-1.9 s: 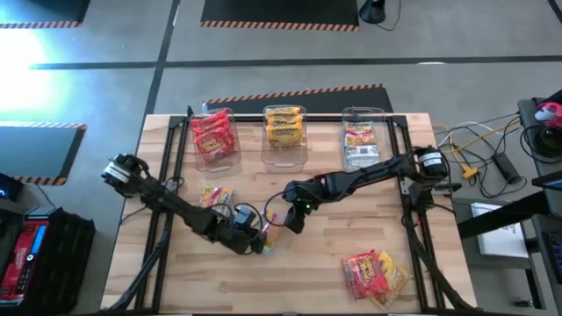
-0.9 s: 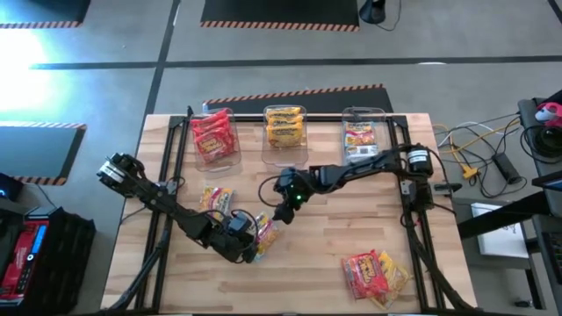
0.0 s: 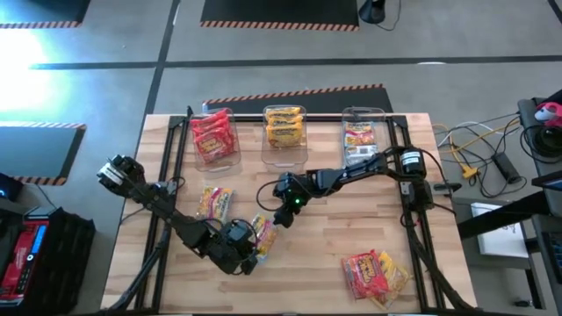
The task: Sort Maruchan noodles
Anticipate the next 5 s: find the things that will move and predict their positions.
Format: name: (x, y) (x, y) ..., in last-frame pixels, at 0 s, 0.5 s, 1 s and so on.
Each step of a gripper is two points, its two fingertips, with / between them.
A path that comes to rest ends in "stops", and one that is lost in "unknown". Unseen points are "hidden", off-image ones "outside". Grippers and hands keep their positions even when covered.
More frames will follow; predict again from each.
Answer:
multicoloured noodle packet: (262, 236) (261, 236) (259, 235) (258, 233) (259, 229) (263, 224) (268, 219) (282, 196) (300, 160) (327, 128) (349, 109)
robot's left gripper: (256, 246)/(260, 251) (249, 249)/(253, 254) (250, 246)/(254, 251) (251, 242)/(255, 247) (253, 237)/(257, 241) (254, 236)/(259, 240) (258, 235)/(262, 239) (260, 225)/(265, 229) (263, 206)/(268, 209) (279, 168)/(284, 172) (287, 142)/(291, 146)
robot's right gripper: (275, 223)/(279, 216) (273, 222)/(276, 216) (263, 224)/(266, 217) (264, 223)/(267, 216) (262, 221)/(266, 214) (264, 227)/(267, 221) (269, 225)/(271, 221) (284, 206)/(286, 201) (301, 169)/(304, 164) (328, 131)/(333, 127) (351, 114)/(357, 112)

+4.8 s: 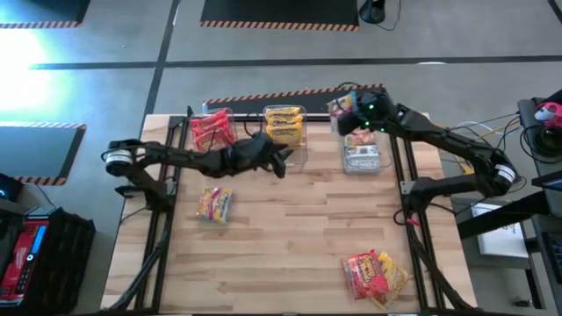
multicoloured noodle packet: (345, 109) (354, 109) (359, 110) (359, 114) (362, 118) (365, 121) stops
robot's left gripper: (289, 146)/(293, 151) (287, 138)/(291, 142) (290, 129)/(294, 133) (289, 131)/(293, 134) (289, 131)/(293, 135) (288, 133)/(293, 137) (290, 135)/(294, 139) (289, 158)/(292, 162) (283, 203)/(287, 207) (245, 200)/(250, 202) (207, 198)/(213, 202)
robot's right gripper: (343, 115)/(348, 113) (358, 111)/(364, 109) (360, 113)/(365, 111) (355, 115)/(361, 113) (364, 113)/(374, 110) (364, 105)/(374, 102) (338, 107)/(345, 105) (318, 139)/(323, 135) (312, 183)/(315, 175) (315, 194)/(318, 186) (314, 185)/(319, 177)

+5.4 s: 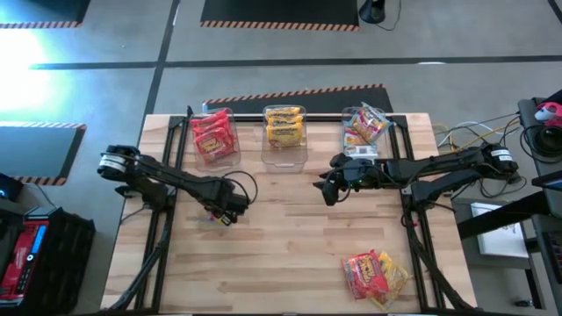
multicoloured noodle packet: (217, 206) (242, 207) (278, 206) (290, 208) (291, 210) (290, 210) (287, 208) (287, 204) stops
robot's left gripper: (211, 203)/(216, 208) (238, 207)/(244, 211) (280, 204)/(285, 207) (274, 195)/(279, 199) (285, 209)/(284, 216) (285, 201)/(285, 208) (277, 200)/(280, 206) (288, 197)/(292, 202) (270, 201)/(275, 205) stops
robot's right gripper: (314, 183)/(319, 176) (314, 183)/(319, 176) (314, 182)/(320, 175) (314, 185)/(320, 178) (318, 191)/(324, 183) (321, 192)/(327, 186) (320, 191)/(326, 185) (319, 191)/(325, 185) (319, 191)/(326, 186) (315, 190)/(322, 186) (302, 204)/(308, 200)

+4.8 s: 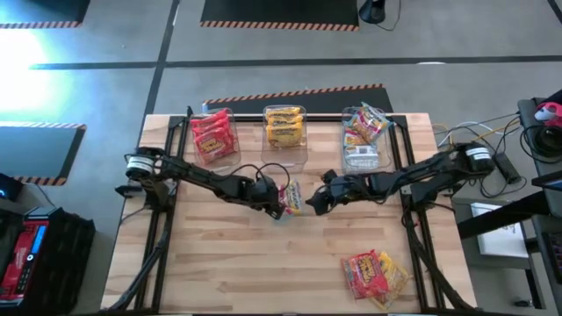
multicoloured noodle packet: (286, 201) (284, 201) (284, 201) (285, 201) (285, 201) (285, 201) (285, 201) (285, 201) (290, 202) (306, 187) (329, 162)
robot's left gripper: (270, 202)/(275, 205) (269, 202)/(274, 205) (268, 202)/(273, 205) (267, 202)/(272, 205) (267, 202)/(272, 205) (267, 202)/(272, 205) (267, 203)/(271, 205) (269, 203)/(274, 206) (270, 195)/(274, 198) (268, 190)/(272, 192) (268, 186)/(273, 189)
robot's right gripper: (306, 201)/(312, 197) (293, 204)/(298, 201) (292, 202)/(297, 198) (294, 200)/(300, 196) (296, 196)/(302, 192) (291, 195)/(296, 191) (286, 197)/(292, 193) (287, 196)/(290, 194) (290, 199)/(293, 196) (302, 192)/(304, 188) (332, 167)/(334, 162)

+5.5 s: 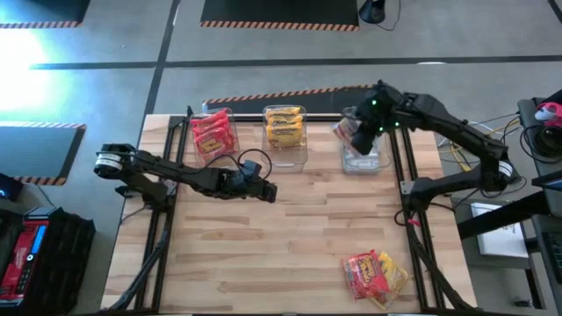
multicoloured noodle packet: (352, 136) (358, 133) (361, 132) (364, 133) (368, 133) stops
robot's left gripper: (268, 183)/(273, 184) (268, 183)/(273, 185) (268, 183)/(273, 185) (268, 183)/(273, 185) (268, 184)/(273, 186) (268, 184)/(274, 186) (287, 201)/(291, 203) (299, 233)/(302, 237) (321, 257)/(324, 262) (340, 269)/(344, 273) (343, 274)/(347, 279)
robot's right gripper: (353, 134)/(357, 129) (369, 134)/(373, 129) (369, 141)/(372, 136) (373, 133)/(379, 126) (374, 123)/(381, 116) (345, 147)/(351, 142) (342, 189)/(346, 183) (353, 230)/(359, 225) (372, 263)/(378, 257) (382, 275)/(388, 267) (371, 282)/(376, 273)

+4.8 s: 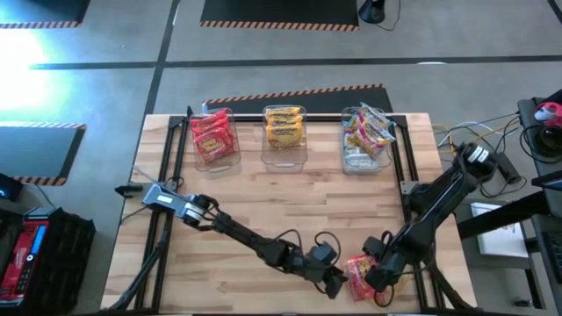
red noodle packet: (366, 276) (350, 271) (332, 255) (323, 241) (321, 235) stops
yellow noodle packet: (385, 279) (364, 273) (346, 252) (340, 237) (340, 233) stops
robot's left gripper: (344, 274)/(348, 279) (342, 277)/(345, 282) (335, 271)/(339, 276) (324, 257)/(328, 263) (311, 243)/(316, 249) (315, 244)/(319, 249) (303, 241)/(306, 245) (304, 241)/(307, 244) (312, 247)/(315, 251) (311, 240)/(314, 244) (310, 240)/(313, 243)
robot's right gripper: (377, 279)/(383, 270) (357, 270)/(362, 262) (341, 253)/(347, 245) (332, 234)/(338, 228) (328, 226)/(335, 220) (328, 227)/(335, 220) (329, 229)/(335, 222) (328, 230)/(334, 223) (334, 227)/(340, 220) (330, 231)/(336, 224) (327, 232)/(332, 225)

